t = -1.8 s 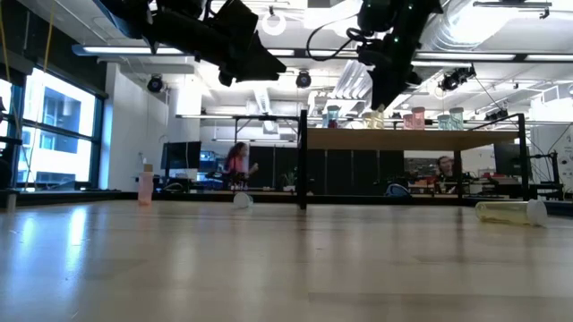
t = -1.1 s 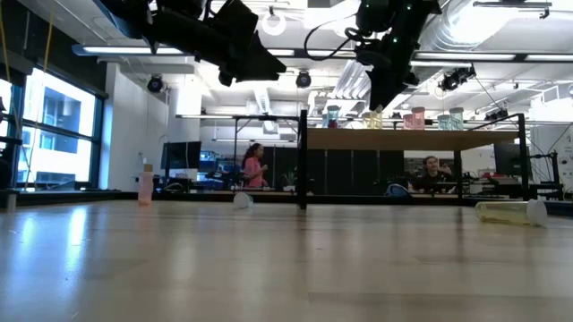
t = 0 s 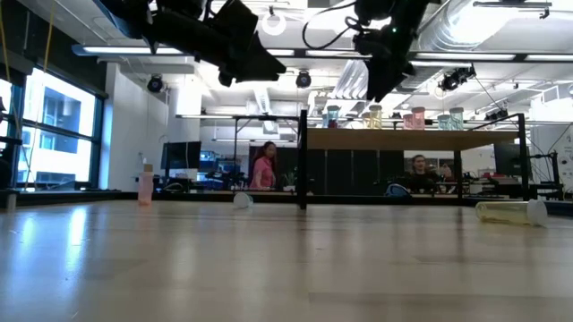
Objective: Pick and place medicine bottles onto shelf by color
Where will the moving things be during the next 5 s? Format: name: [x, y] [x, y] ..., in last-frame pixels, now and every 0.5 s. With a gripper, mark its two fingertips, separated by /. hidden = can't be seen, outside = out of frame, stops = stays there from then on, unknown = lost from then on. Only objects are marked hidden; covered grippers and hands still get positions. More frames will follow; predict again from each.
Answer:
robot's left gripper: [278, 77]/[284, 70] [276, 82]/[283, 75] [278, 81]/[284, 75] [275, 90]/[281, 83] [283, 75]/[286, 62] [282, 61]/[284, 44] [280, 65]/[285, 50] stops
robot's right gripper: [371, 100]/[377, 102] [397, 72]/[400, 76] [453, 87]/[456, 95] [501, 81]/[495, 95] outside/[570, 82] outside outside outside outside outside outside

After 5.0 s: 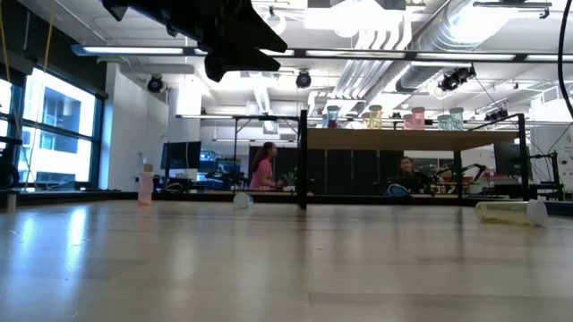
teal medicine bottle: hidden hidden hidden [490, 18] [456, 30] [467, 45] [478, 60] [467, 74] [472, 87] [477, 92] [482, 102]
robot's left gripper: [279, 66]/[285, 50] [279, 66]/[285, 50] [279, 66]/[285, 50] [279, 66]/[285, 51] [280, 70]/[286, 57] [278, 78]/[285, 67] [280, 73]/[287, 63] [284, 60]/[290, 55] stops
robot's right gripper: outside outside outside outside [455, 12]/[458, 14] [477, 34]/[482, 35] [482, 47]/[488, 47] [460, 63]/[466, 64] [463, 78]/[468, 79] [471, 83]/[476, 84] [476, 93]/[482, 94]

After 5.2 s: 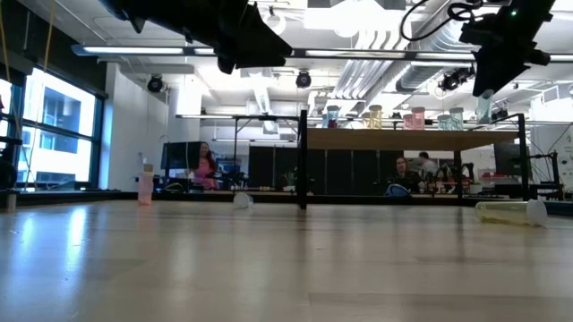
teal medicine bottle: [484, 107] [475, 114] [473, 115] stops
robot's left gripper: [285, 62]/[291, 52] [285, 62]/[291, 52] [285, 62]/[291, 52] [285, 61]/[291, 53] [285, 61]/[291, 53] [285, 61]/[291, 53] [273, 82]/[280, 76] [241, 97]/[249, 92] [193, 125]/[200, 126] [146, 152]/[156, 156] [124, 166]/[142, 168]
robot's right gripper: [478, 97]/[484, 99] [466, 108]/[473, 109] [465, 109]/[472, 110] [464, 110]/[473, 111] [463, 109]/[471, 109] [459, 98]/[468, 99] [461, 77]/[468, 80] [470, 75]/[475, 83] [444, 76]/[444, 87] [440, 80]/[437, 92] [435, 85]/[434, 95]

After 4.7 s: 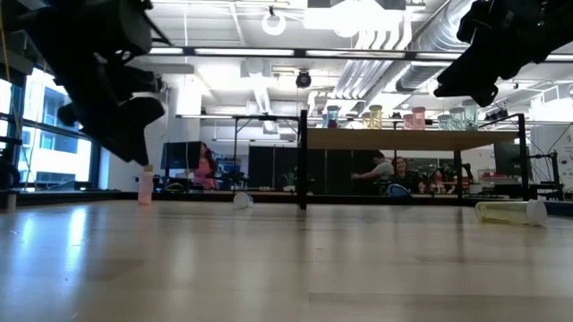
pink medicine bottle: [145, 189] [145, 189] [145, 189] [145, 189] [145, 189] [145, 189] [147, 188] [157, 182] [201, 148] [238, 93] [249, 64]
robot's left gripper: [133, 159]/[147, 163] [128, 171]/[147, 171] [136, 176]/[156, 176] [129, 188]/[154, 190] [134, 196]/[157, 199] [137, 196]/[155, 199] [142, 196]/[151, 198] [148, 197]/[157, 199] [208, 159]/[214, 156] [239, 117]/[242, 110] [256, 80]/[259, 73]
robot's right gripper: [437, 83]/[435, 94] [434, 83]/[432, 93] [431, 77]/[429, 88] [431, 77]/[429, 88] [431, 77]/[429, 88] [431, 77]/[429, 88] [431, 77]/[429, 88] [431, 77]/[429, 88] [433, 81]/[430, 92] [410, 71]/[404, 83] [403, 21]/[392, 36]

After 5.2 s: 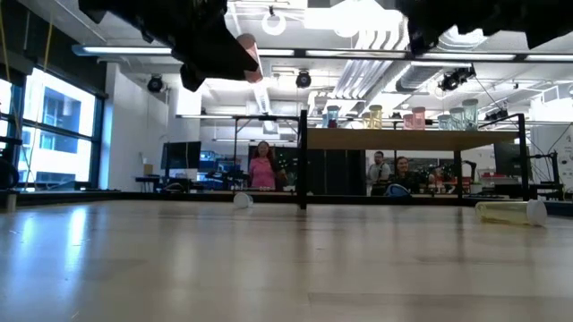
pink medicine bottle: [250, 58] [258, 87] [283, 93] [294, 96] [297, 96] [300, 93] [302, 90] [304, 89] [317, 70] [354, 27] [391, 18]
robot's left gripper: [254, 78]/[256, 71] [259, 104]/[261, 98] [283, 117]/[286, 113] [289, 121]/[292, 118] [297, 113]/[300, 110] [302, 106]/[305, 104] [302, 105]/[305, 104] [302, 106]/[306, 104] [300, 106]/[306, 104] [298, 99]/[304, 97] [290, 64]/[295, 63]
robot's right gripper: outside/[396, 7] outside [339, 14]/[328, 31] [304, 49]/[295, 60] [296, 57]/[289, 67] [296, 63]/[291, 72] [296, 67]/[292, 74] [297, 69]/[294, 74] [307, 54]/[304, 59] [349, 6]/[348, 11] outside

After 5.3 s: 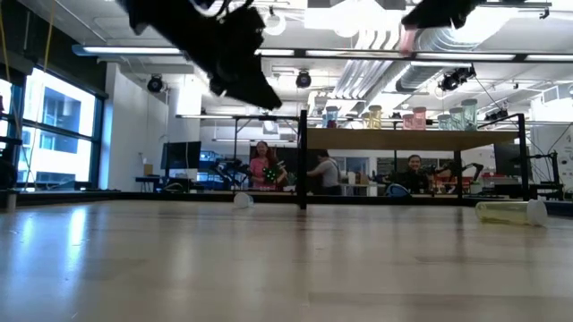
pink medicine bottle: [407, 38] [421, 80] [429, 98] [432, 112] stops
robot's left gripper: [274, 104]/[280, 103] [274, 115]/[281, 111] [274, 115]/[281, 110] [274, 115]/[282, 110] [275, 114]/[282, 110] [274, 115]/[282, 110] [274, 115]/[282, 110] [274, 116]/[281, 112] [259, 132]/[268, 129] [247, 135]/[254, 133] [245, 120]/[239, 127]
robot's right gripper: [402, 23]/[404, 26] [412, 69]/[416, 71] [427, 89]/[433, 90] [422, 105]/[428, 105] [423, 106]/[429, 107] [423, 107]/[430, 108] [422, 105]/[429, 106] [423, 94]/[431, 96] [421, 75]/[426, 80] [418, 62]/[418, 69] [418, 61]/[418, 68]

